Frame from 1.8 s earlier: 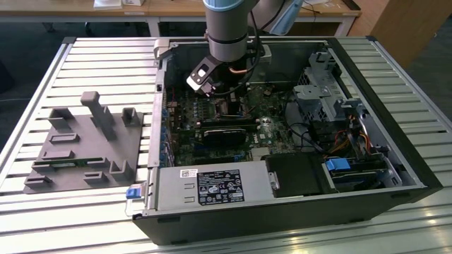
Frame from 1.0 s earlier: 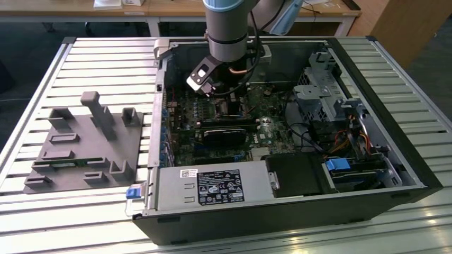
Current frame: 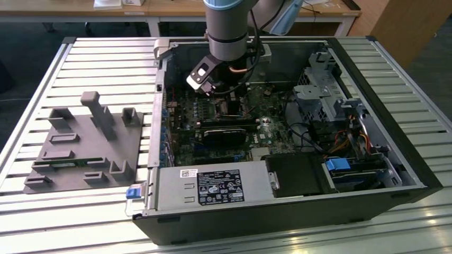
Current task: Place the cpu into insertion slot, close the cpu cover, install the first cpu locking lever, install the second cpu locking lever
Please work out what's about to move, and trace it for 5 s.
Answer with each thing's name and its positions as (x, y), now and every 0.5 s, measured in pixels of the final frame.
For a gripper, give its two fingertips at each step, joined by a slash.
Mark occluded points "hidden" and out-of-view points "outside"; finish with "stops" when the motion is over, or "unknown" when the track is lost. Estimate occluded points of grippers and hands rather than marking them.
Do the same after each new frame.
gripper: (232, 119)/(229, 104) (232, 118)/(229, 104) (232, 117)/(230, 103) (232, 116)/(229, 101) (232, 114)/(229, 100) (231, 111)/(230, 104) (230, 108)/(230, 106) stops

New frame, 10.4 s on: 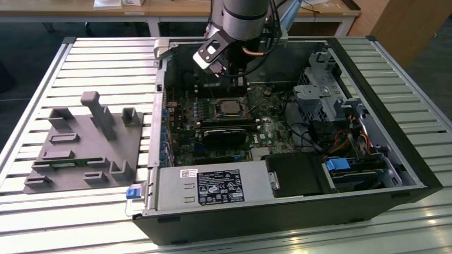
gripper: (233, 96)/(233, 96) (233, 94)/(233, 94) (234, 89)/(234, 89) (234, 89)/(234, 89) (234, 91)/(234, 90) (238, 91)/(238, 90) (239, 89)/(239, 89) (240, 89)/(240, 89) (241, 90)/(241, 90) stops

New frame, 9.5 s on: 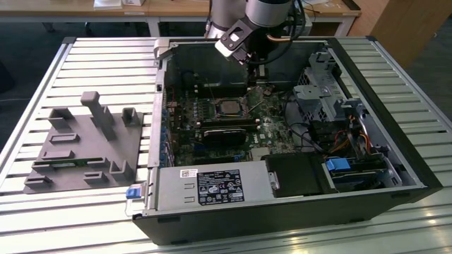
gripper: (250, 90)/(250, 90) (252, 90)/(252, 90) (252, 91)/(252, 91) (253, 92)/(253, 92) (255, 92)/(255, 92) (256, 92)/(256, 92) (258, 92)/(258, 92) (259, 92)/(259, 92) stops

